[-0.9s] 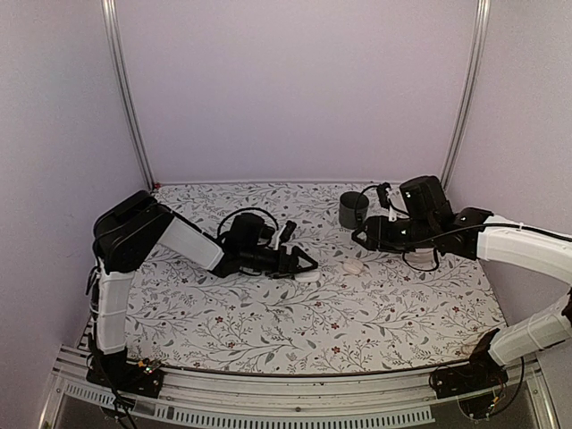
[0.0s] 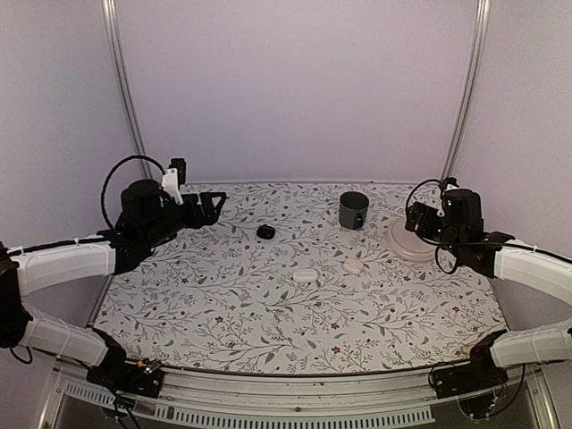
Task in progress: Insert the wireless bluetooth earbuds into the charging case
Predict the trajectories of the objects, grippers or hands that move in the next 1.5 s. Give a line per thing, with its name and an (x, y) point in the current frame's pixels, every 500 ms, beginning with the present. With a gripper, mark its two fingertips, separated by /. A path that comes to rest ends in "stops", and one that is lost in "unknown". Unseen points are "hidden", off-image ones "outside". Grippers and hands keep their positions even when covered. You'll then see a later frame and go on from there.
robot's left gripper: (200, 197)/(226, 197) (154, 219)/(184, 216) (126, 222)/(157, 219) (125, 222)/(156, 220)
robot's right gripper: (409, 209)/(439, 220) (443, 215)/(472, 226) (440, 224)/(469, 228) (442, 218)/(471, 222)

